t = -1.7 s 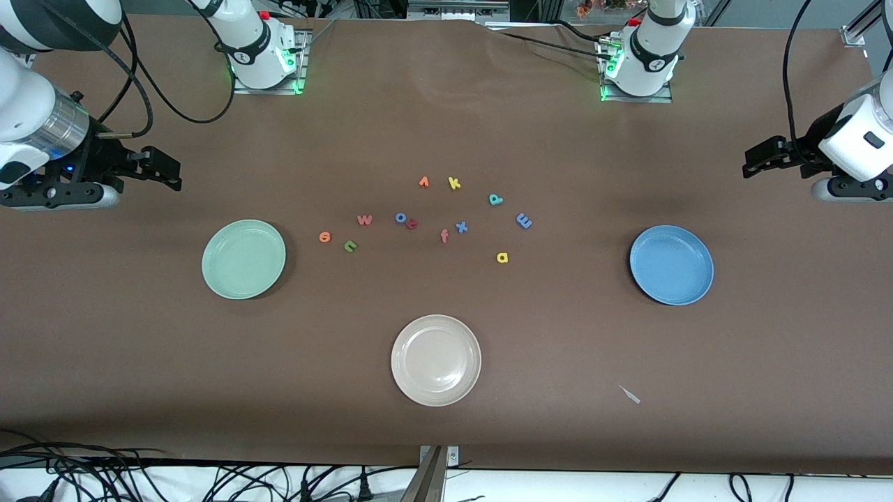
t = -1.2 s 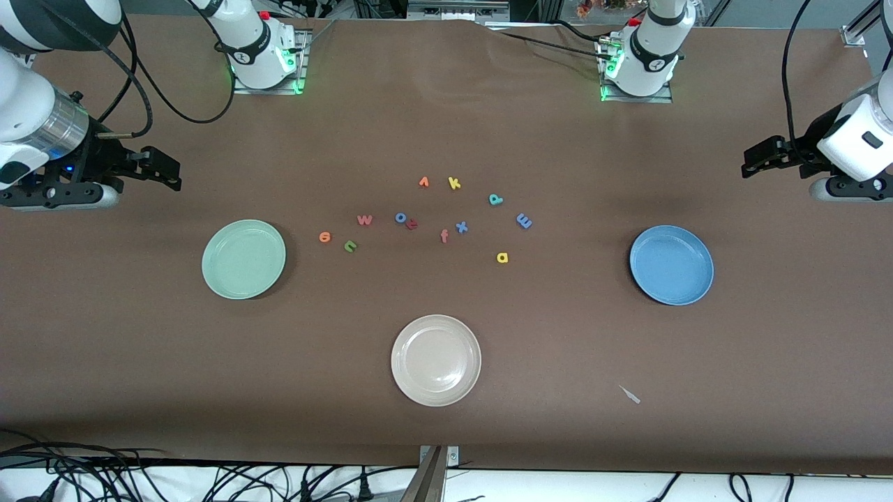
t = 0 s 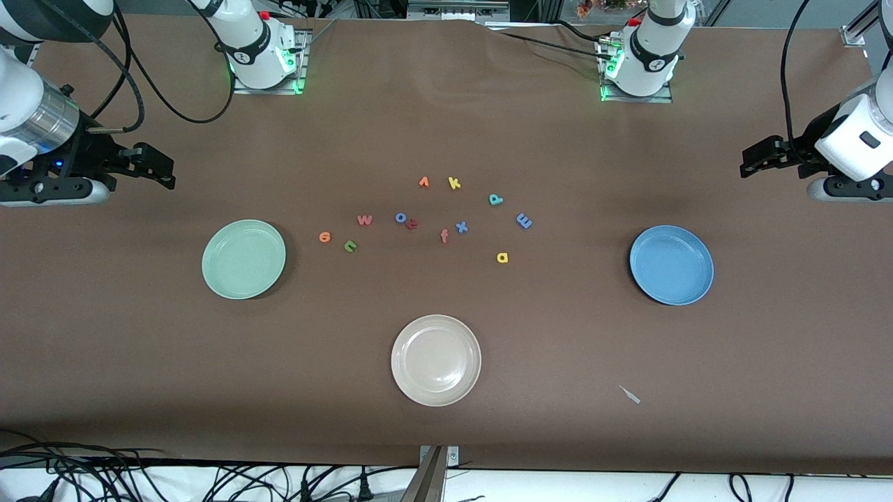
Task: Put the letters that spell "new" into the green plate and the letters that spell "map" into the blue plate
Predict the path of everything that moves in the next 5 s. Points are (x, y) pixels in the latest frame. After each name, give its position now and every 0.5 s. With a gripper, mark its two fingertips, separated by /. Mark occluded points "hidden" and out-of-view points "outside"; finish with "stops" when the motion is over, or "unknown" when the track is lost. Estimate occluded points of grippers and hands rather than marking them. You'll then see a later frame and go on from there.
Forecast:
robot's left gripper: (743, 172)/(797, 173) (743, 172)/(797, 173) (743, 172)/(797, 173) (743, 172)/(797, 173) (743, 172)/(797, 173) (743, 172)/(797, 173) (743, 172)/(797, 173) (741, 174)/(795, 175) (723, 187)/(773, 189) (652, 202)/(698, 201) (572, 223)/(611, 210)
robot's right gripper: (117, 186)/(170, 184) (107, 185)/(161, 184) (105, 185)/(159, 185) (104, 185)/(158, 185) (104, 184)/(159, 183) (97, 179)/(153, 178) (99, 176)/(155, 175) (102, 175)/(157, 174) (104, 175)/(159, 174) (128, 184)/(180, 181) (200, 225)/(248, 222)

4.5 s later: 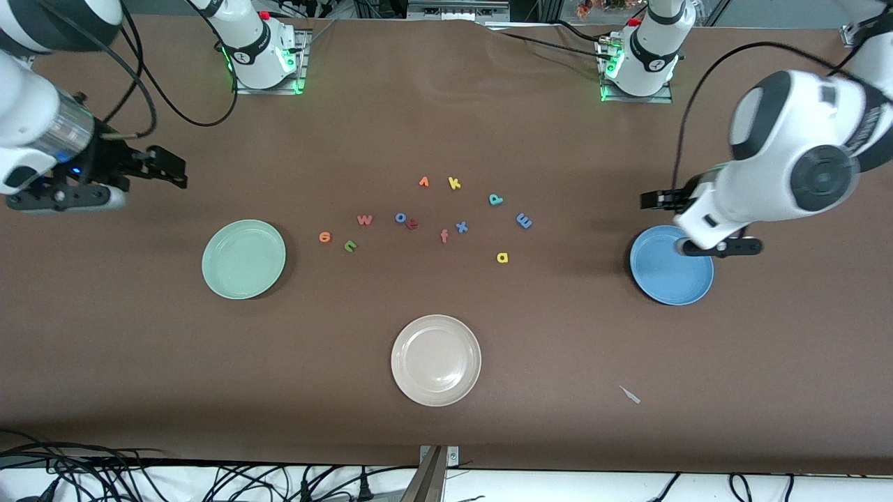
robot's left gripper: (647, 203)/(693, 202) (569, 224)/(607, 210) (535, 233)/(563, 214) (526, 242)/(552, 221) (510, 232)/(534, 211) (511, 227)/(525, 214) (517, 223)/(524, 216) (571, 221)/(581, 216) (652, 235)/(663, 236) (657, 248)/(683, 252) (575, 252)/(614, 257)
robot's right gripper: (131, 186)/(183, 184) (203, 226)/(251, 223) (275, 238)/(315, 234) (307, 232)/(343, 230) (312, 239)/(346, 237) (313, 241)/(344, 240) (317, 242)/(341, 241) (323, 244)/(334, 244) (316, 246)/(327, 245) (276, 251)/(287, 249) (235, 259)/(254, 254)

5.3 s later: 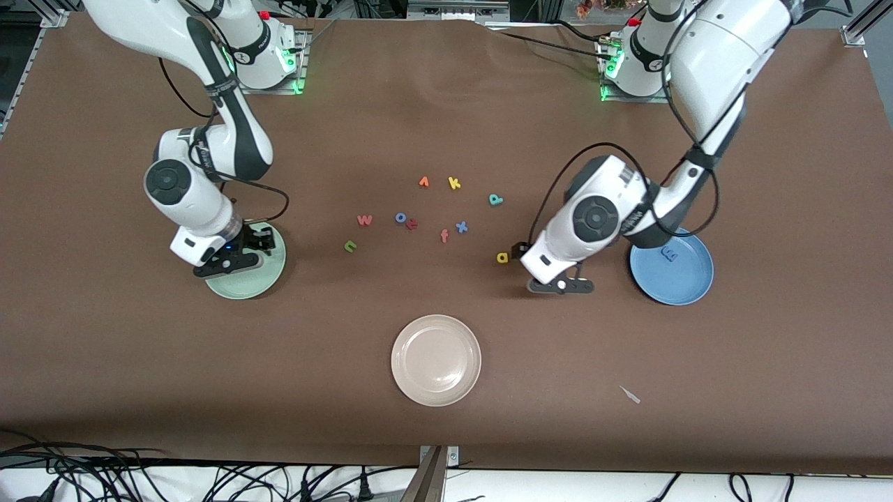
green letter n: (350, 247) (350, 247) (350, 247) (350, 247) (350, 247) (350, 247) hidden hidden hidden (239, 237) (239, 237)
yellow letter a: (502, 258) hidden hidden hidden hidden hidden hidden (659, 258) stops
robot's left gripper: (523, 257)/(560, 259) (489, 254)/(524, 252) (491, 254)/(515, 252) (503, 256)/(513, 255) (586, 254)/(597, 255) (658, 251)/(669, 255) (643, 247)/(672, 255) (576, 229)/(613, 227) (509, 190)/(542, 179) (483, 190)/(514, 176) (480, 197)/(508, 185)
robot's right gripper: (242, 258)/(267, 253) (300, 247)/(325, 247) (329, 247)/(351, 252) (345, 245)/(367, 251) (344, 246)/(365, 252) (348, 249)/(358, 252) (309, 255)/(320, 256) (245, 253)/(257, 252) (247, 247)/(271, 247) (313, 228)/(337, 233) (339, 219)/(365, 225)

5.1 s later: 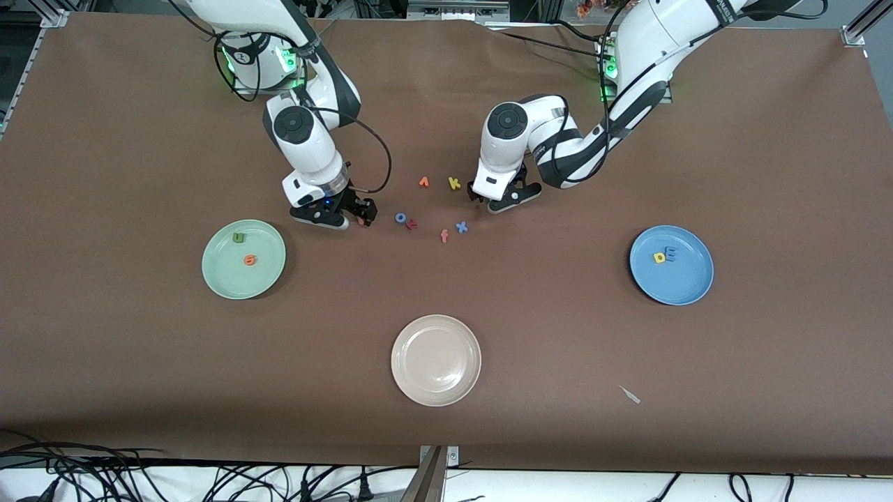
red letter w: (364, 220) (364, 220) (364, 220) (364, 220) (364, 220) (364, 220) (365, 220) hidden hidden hidden (262, 243)
robot's left gripper: (480, 198)/(508, 186) (486, 202)/(507, 193) (490, 205)/(501, 200) (522, 220)/(534, 215) (616, 238)/(630, 239) (659, 244)/(676, 247) (680, 250)/(722, 254) (704, 247)/(750, 244) (741, 229)/(791, 220) (744, 187)/(795, 179) (733, 172)/(787, 171)
robot's right gripper: (342, 217)/(368, 223) (351, 211)/(378, 216) (352, 217)/(379, 219) (351, 219)/(378, 221) (355, 218)/(380, 219) (354, 220)/(376, 220) (358, 221)/(373, 221) (349, 225)/(364, 224) (305, 227)/(322, 226) (236, 240)/(255, 237) (222, 239)/(258, 234)

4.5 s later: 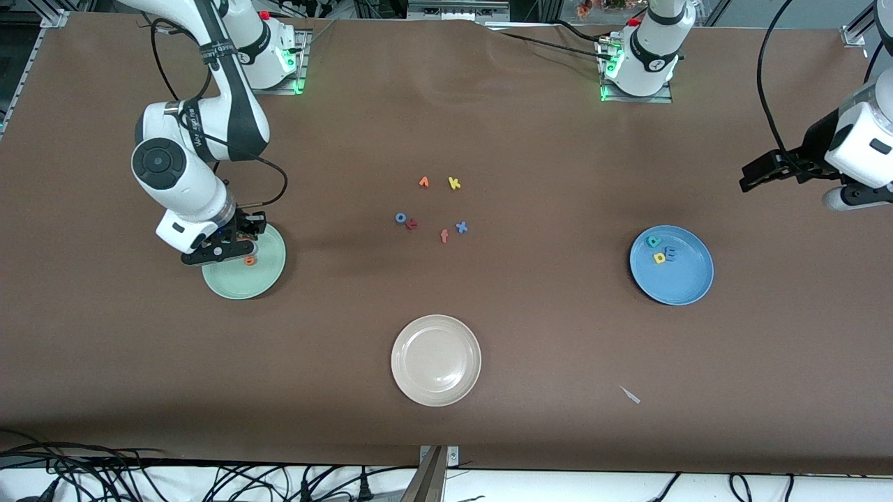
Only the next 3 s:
robot's right gripper: (236, 240)/(254, 237) (221, 240)/(258, 234) (202, 236)/(247, 229) (172, 227)/(223, 220) (185, 224)/(235, 219) (141, 192)/(194, 189) (136, 181)/(189, 179)

